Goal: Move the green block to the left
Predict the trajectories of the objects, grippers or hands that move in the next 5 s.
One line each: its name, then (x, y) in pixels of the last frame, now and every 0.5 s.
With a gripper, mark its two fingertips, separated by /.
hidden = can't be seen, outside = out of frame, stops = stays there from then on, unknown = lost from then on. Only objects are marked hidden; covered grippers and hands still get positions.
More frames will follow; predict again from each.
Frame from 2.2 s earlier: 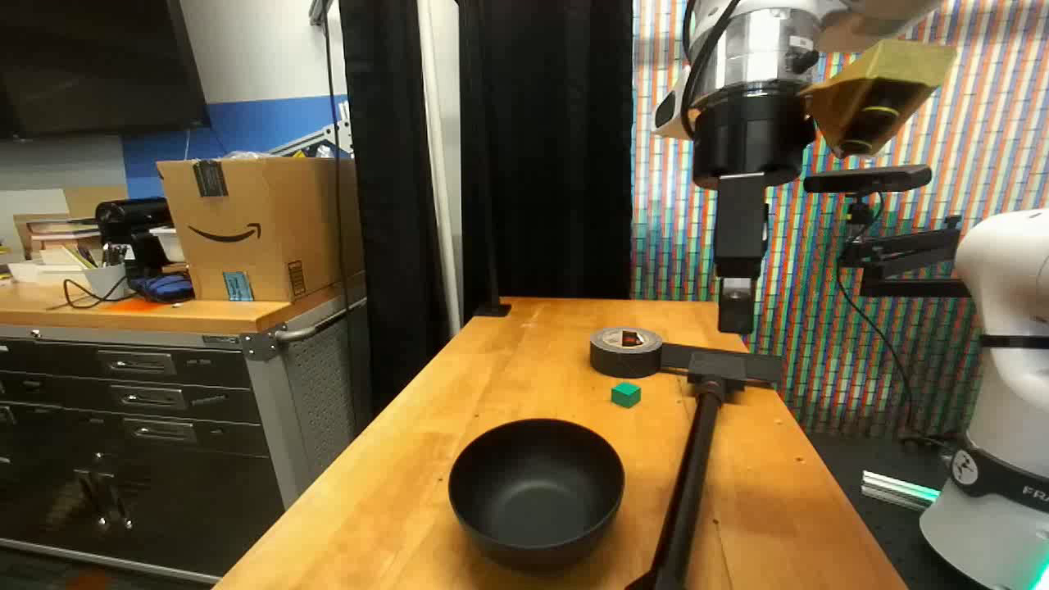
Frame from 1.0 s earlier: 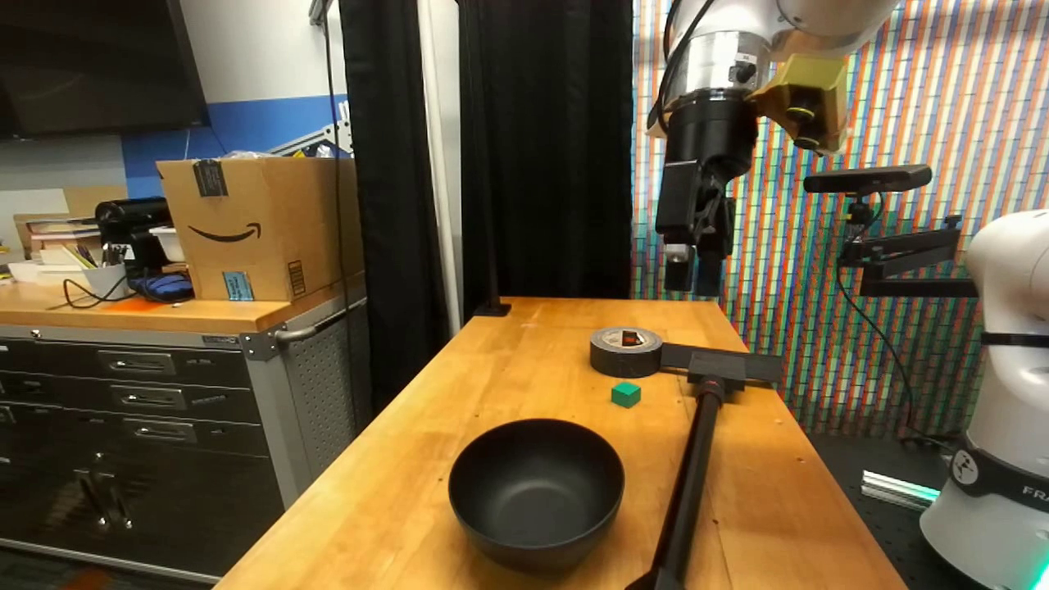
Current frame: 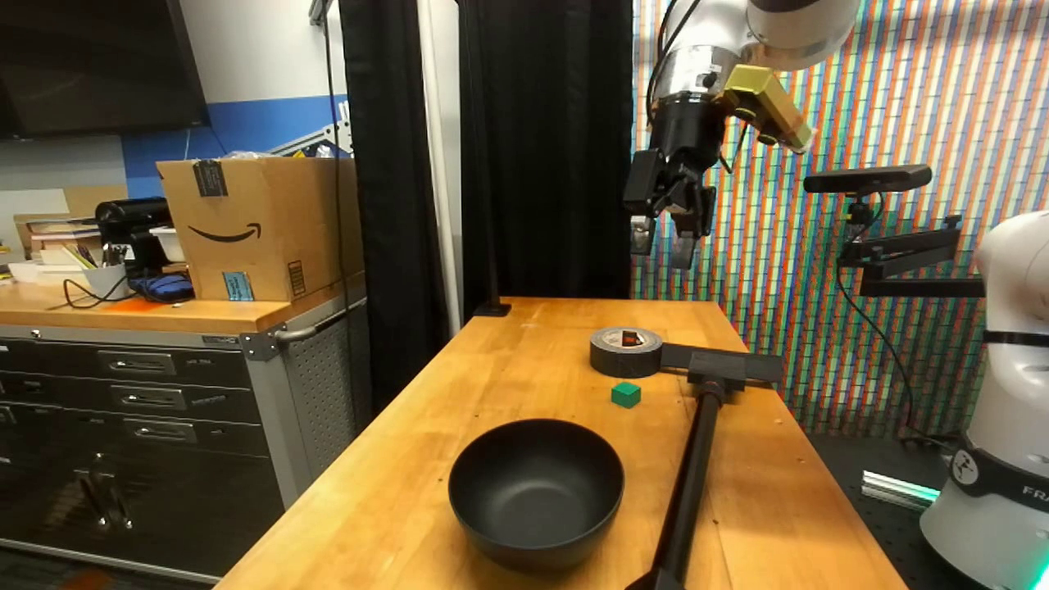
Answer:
gripper: (680, 268)/(643, 257) (651, 302)/(615, 295) (633, 326)/(596, 319) (644, 343)/(607, 336) (663, 358)/(627, 354) (675, 352)/(641, 357) (673, 348)/(641, 359) (658, 350)/(628, 366) (658, 369)/(626, 384) (657, 378)/(625, 393) (637, 376)/(605, 390)

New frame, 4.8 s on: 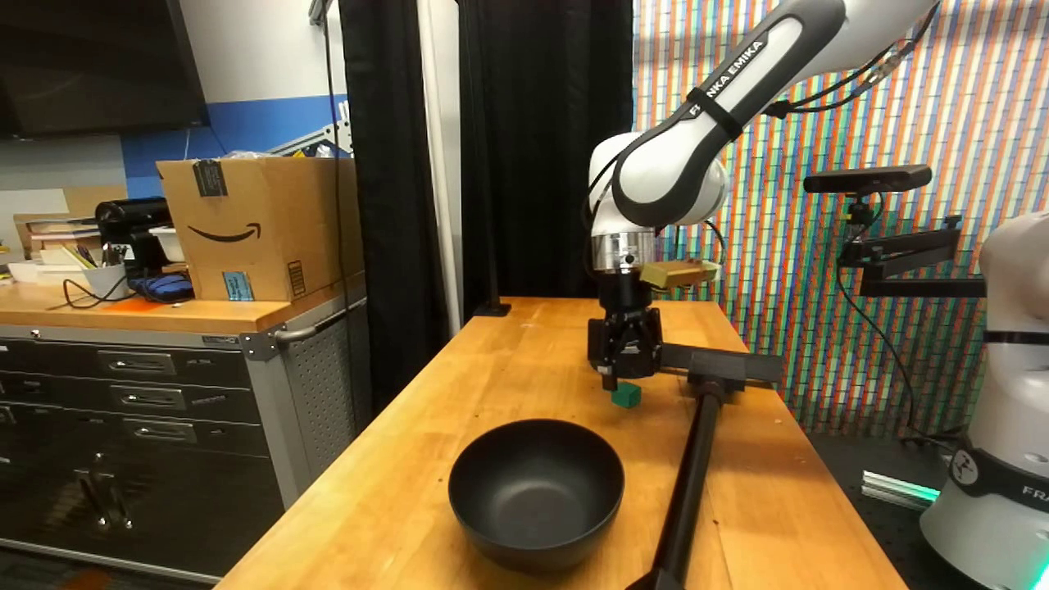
green block: (626, 395) (626, 395) (626, 395) (623, 397) (620, 401) (598, 400) (571, 408) (536, 417) (488, 411) (463, 409) (453, 413)
gripper: (645, 376)/(612, 390) (634, 380)/(602, 394) (638, 386)/(606, 400) (632, 396)/(615, 404) (631, 398)/(616, 405) (607, 401)/(592, 408) (582, 408)/(567, 417) (545, 425)/(529, 435) (496, 408)/(478, 418) (473, 408)/(455, 419) (463, 411)/(445, 421)

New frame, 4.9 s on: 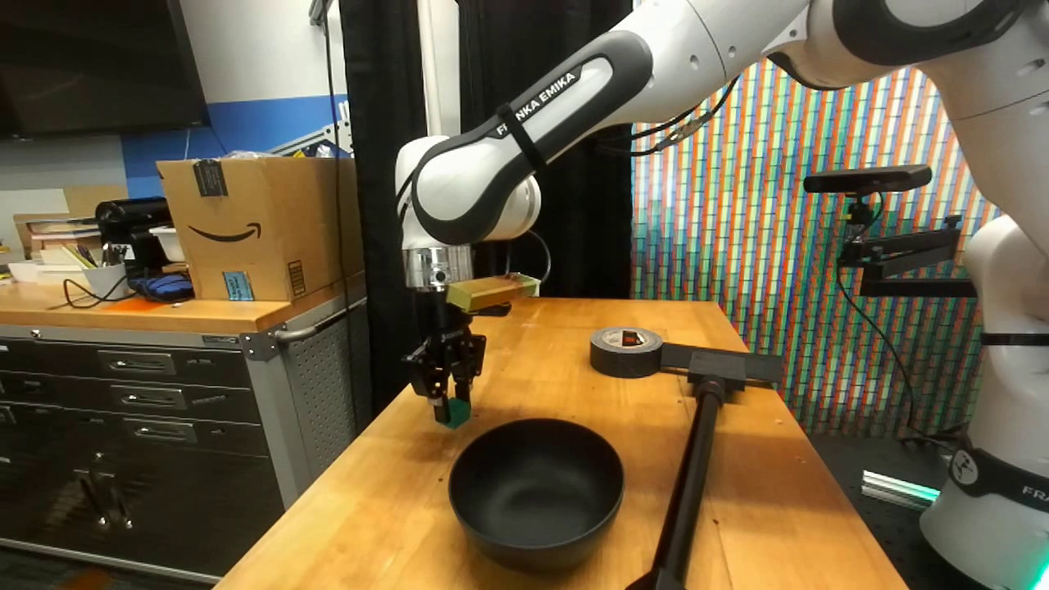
green block: (454, 413) (450, 413) (448, 413) (439, 413) (433, 413) (434, 417) (434, 419) (430, 431) (425, 438) stops
gripper: (464, 411)/(446, 421) (460, 410)/(442, 421) (458, 411)/(438, 421) (451, 410)/(430, 419) (445, 412)/(424, 421) (447, 416)/(425, 424) (449, 417)/(426, 425) (453, 418)/(430, 427) (461, 407)/(415, 423) stops

